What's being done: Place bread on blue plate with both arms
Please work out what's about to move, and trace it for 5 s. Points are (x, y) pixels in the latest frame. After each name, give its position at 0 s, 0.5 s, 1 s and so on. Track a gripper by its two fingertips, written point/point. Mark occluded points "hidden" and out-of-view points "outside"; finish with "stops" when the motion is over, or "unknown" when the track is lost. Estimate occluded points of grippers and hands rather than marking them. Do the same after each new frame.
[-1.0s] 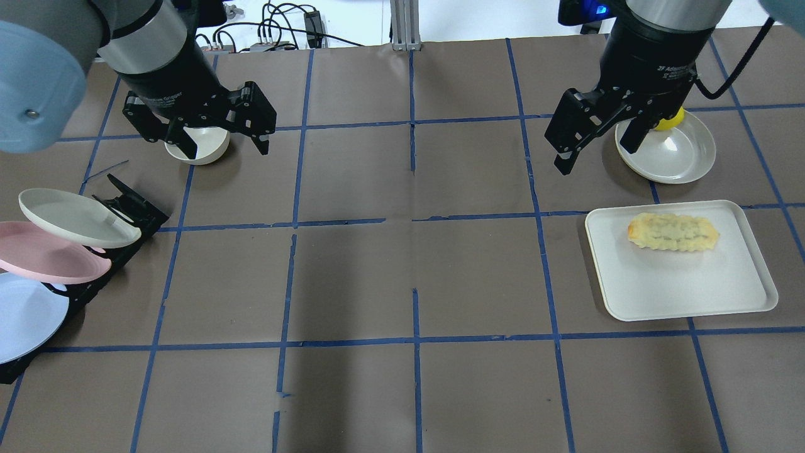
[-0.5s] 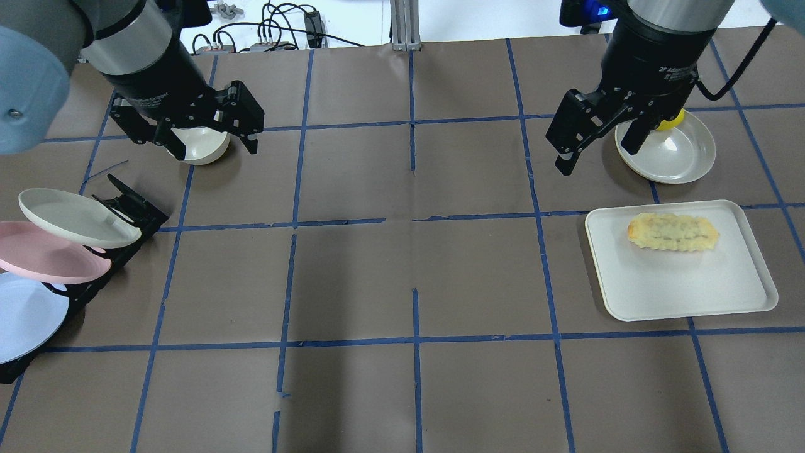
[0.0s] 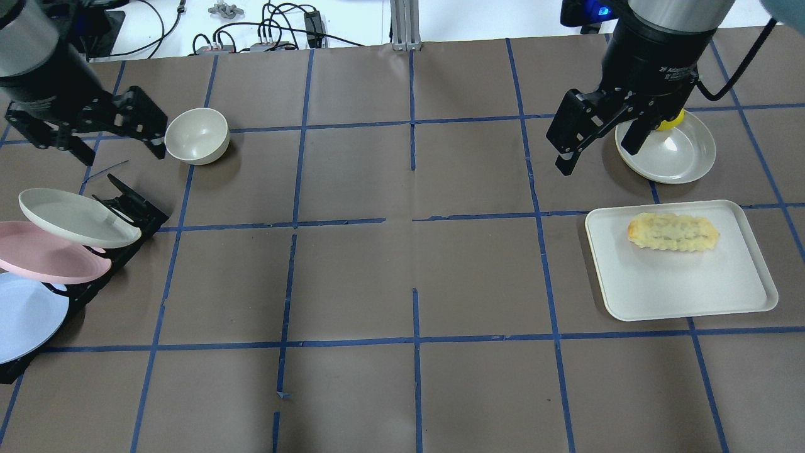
yellow bread: (673, 233) (673, 233) (673, 233) (673, 233) (673, 233) (673, 233) (673, 233) (678, 229) (685, 222) (697, 200) (682, 205)
blue plate: (13, 316) (13, 316) (13, 316) (13, 316) (13, 316) (13, 316) (13, 316) (12, 317) (10, 316) (0, 306) (5, 301)
robot's left gripper: (96, 161)/(162, 154) outside/(25, 186) outside outside outside outside outside outside outside outside outside
robot's right gripper: (563, 170)/(624, 152) (564, 167)/(625, 149) (628, 182)/(666, 152) (668, 209)/(685, 172) (654, 223)/(668, 186) (647, 236)/(661, 200) (645, 245)/(659, 212) (654, 235)/(659, 224) (666, 216)/(669, 212) (666, 197)/(669, 193) (641, 197)/(645, 193)

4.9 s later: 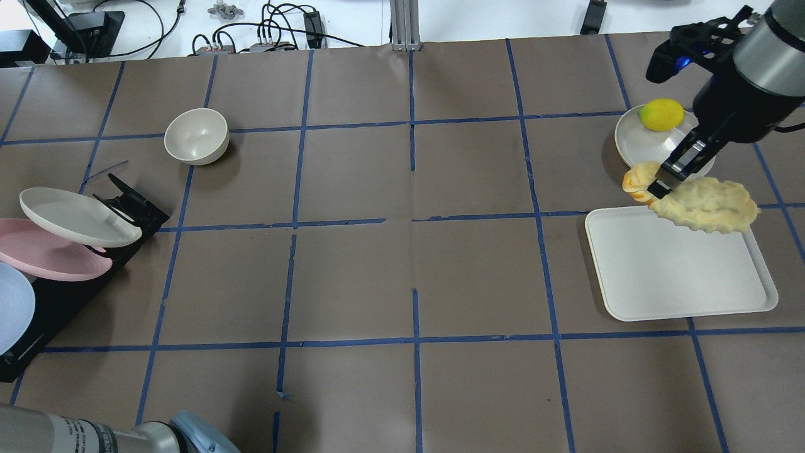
yellow bread: (694, 201) (649, 216) (647, 221) (646, 225) (640, 223) (606, 211) (532, 192) (454, 188) (423, 200) (414, 203) (414, 203)
blue plate: (0, 308) (43, 278) (182, 249) (303, 226) (374, 227) (416, 231) stops
robot's left gripper: outside outside (128, 209)/(132, 210) (273, 208)/(277, 208) (358, 216)/(362, 216) (370, 214)/(383, 213) (323, 187)/(367, 180) (246, 176)/(296, 173) (200, 176)/(260, 176) (194, 167)/(255, 168) (185, 161)/(249, 160)
robot's right gripper: (656, 193)/(660, 189) (606, 208)/(611, 204) (602, 219)/(606, 216) (606, 219)/(610, 215) (605, 222)/(609, 218) (571, 201)/(576, 198) (490, 177)/(495, 174) (430, 173)/(434, 171) (393, 200)/(415, 188) (418, 186)/(457, 163) (484, 176)/(527, 150)

